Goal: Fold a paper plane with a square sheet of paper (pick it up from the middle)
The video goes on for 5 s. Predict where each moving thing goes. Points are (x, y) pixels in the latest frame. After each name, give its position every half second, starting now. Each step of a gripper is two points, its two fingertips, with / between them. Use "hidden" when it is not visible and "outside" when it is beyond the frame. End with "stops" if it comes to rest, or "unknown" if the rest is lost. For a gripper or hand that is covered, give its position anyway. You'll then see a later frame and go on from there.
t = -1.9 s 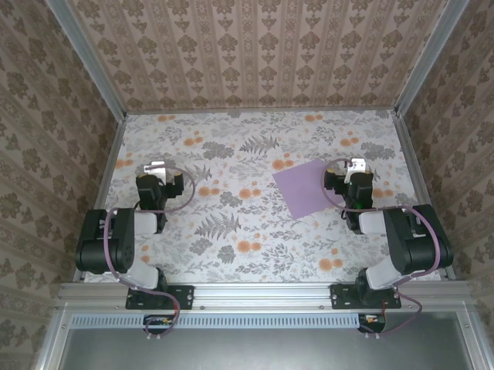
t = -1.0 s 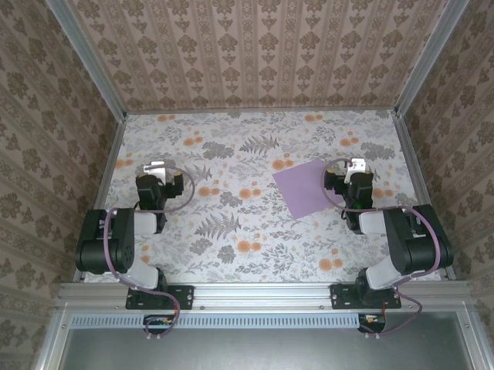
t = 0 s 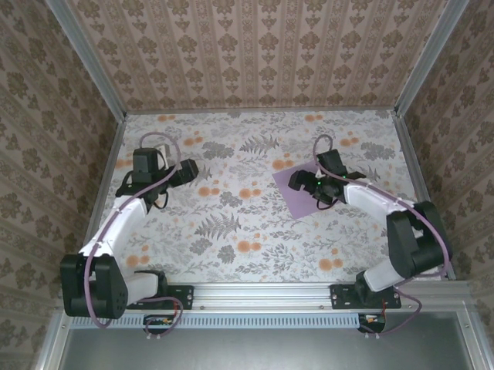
purple square paper sheet: (308, 188) (304, 191) (290, 202) (282, 209) (282, 209) (288, 210) (297, 212) stops
robot's left gripper: (169, 175)/(192, 167) (187, 183)/(209, 176) (194, 183)/(216, 176) (195, 189)/(216, 179) (196, 194)/(217, 183) (201, 193)/(222, 183) (202, 194)/(224, 184) stops
robot's right gripper: (293, 184)/(314, 194) (277, 195)/(298, 203) (254, 215)/(276, 221) (258, 200)/(285, 197) (273, 204)/(299, 198) (286, 202)/(311, 199) (295, 207)/(322, 206) (281, 211)/(307, 208) (282, 215)/(306, 211) (283, 214)/(304, 211) (285, 210)/(307, 208)

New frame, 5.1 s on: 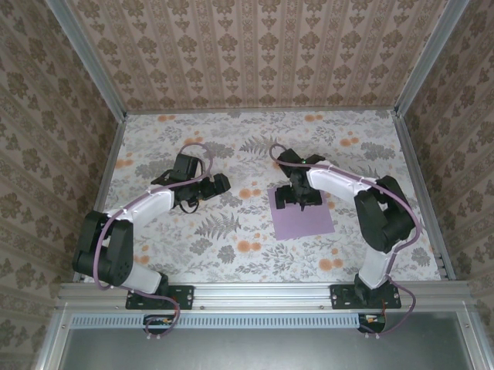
purple square paper sheet: (300, 210) (300, 210) (301, 210) (279, 203) (266, 199) (253, 194) (254, 202) (251, 206) (249, 207) (246, 207) (244, 207)
robot's left gripper: (204, 196)/(226, 187) (206, 198)/(227, 188) (209, 199)/(230, 188) (222, 194)/(235, 185) (233, 196)/(240, 187) (240, 191)/(242, 187) (245, 194)/(245, 194) (257, 198)/(257, 198) (255, 197)/(256, 197) (240, 196)/(240, 196) (236, 200)/(236, 200)
robot's right gripper: (283, 206)/(309, 204) (289, 207)/(315, 207) (292, 206)/(310, 207) (277, 199)/(280, 201) (256, 184)/(259, 187) (255, 187)/(257, 190) (256, 193)/(264, 202) (268, 197)/(285, 207) (271, 202)/(286, 210) (263, 203)/(277, 210) (250, 202)/(263, 207)

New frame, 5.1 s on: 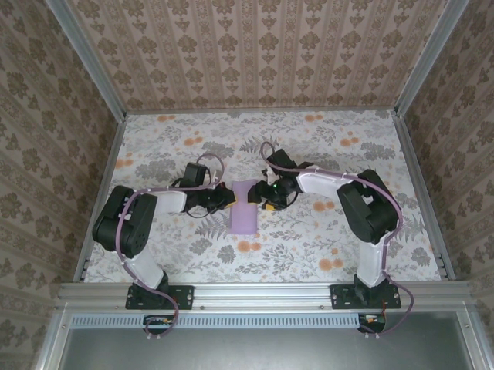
robot's left gripper: (236, 200)/(236, 200) (229, 203)/(234, 199) (211, 196)/(221, 189) (213, 199)/(225, 193) (219, 200)/(230, 195) (220, 196)/(227, 192) (232, 199)/(235, 197) (235, 199)/(238, 198) (236, 201)/(238, 200) (237, 205)/(237, 205) (237, 206)/(237, 206)

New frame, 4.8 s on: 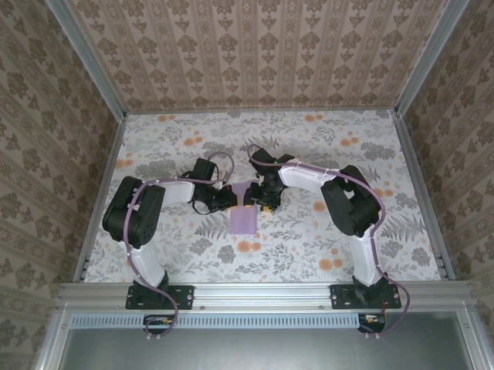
robot's right gripper: (249, 207)/(262, 210) (251, 201)/(256, 202) (245, 206)/(245, 206) (251, 208)/(252, 208) (252, 201)/(252, 201) (249, 203)/(249, 204) (258, 195)/(258, 195) (250, 194)/(251, 194) (261, 183)/(261, 183) (252, 188)/(252, 188) (263, 179)/(264, 179)

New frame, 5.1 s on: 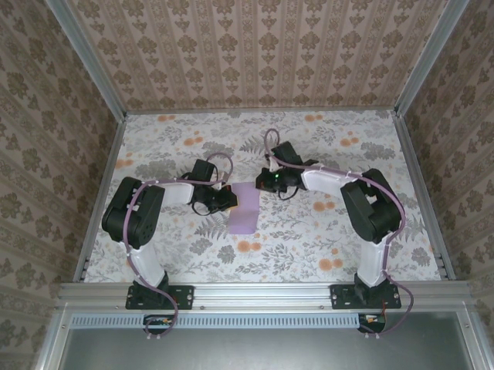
robot's left gripper: (236, 208)/(236, 208) (236, 208)/(236, 208) (236, 208)/(236, 208) (236, 208)/(236, 208) (236, 208)/(236, 208) (236, 208)/(236, 208) (236, 210)/(236, 209) (242, 201)/(242, 200) (250, 208)/(250, 208) (250, 217)/(250, 217) (251, 219)/(251, 218)
robot's right gripper: (257, 186)/(257, 186) (248, 211)/(249, 211) (251, 217)/(251, 217) (256, 220)/(256, 220) (244, 222)/(244, 223) (260, 233)/(261, 233) (260, 214)/(260, 214) (254, 206)/(254, 206) (253, 204)/(253, 205) (258, 206)/(258, 207) (259, 203)/(259, 203)

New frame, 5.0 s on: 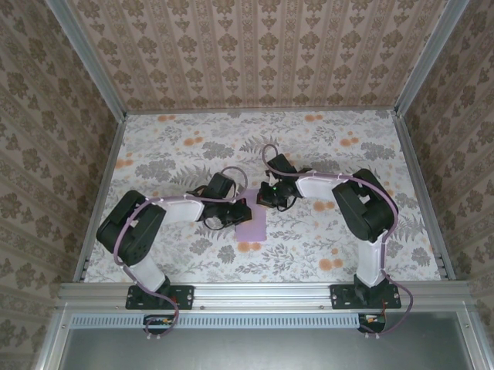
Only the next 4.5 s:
robot's left gripper: (251, 218)/(251, 218) (263, 217)/(263, 217) (268, 220)/(268, 220) stops
robot's right gripper: (259, 203)/(259, 203) (268, 202)/(269, 202) (270, 208)/(270, 208) (269, 206)/(270, 207) (270, 196)/(270, 196) (275, 178)/(275, 179) (272, 197)/(272, 197) (272, 186)/(272, 186) (274, 188)/(275, 188) (266, 196)/(266, 196)

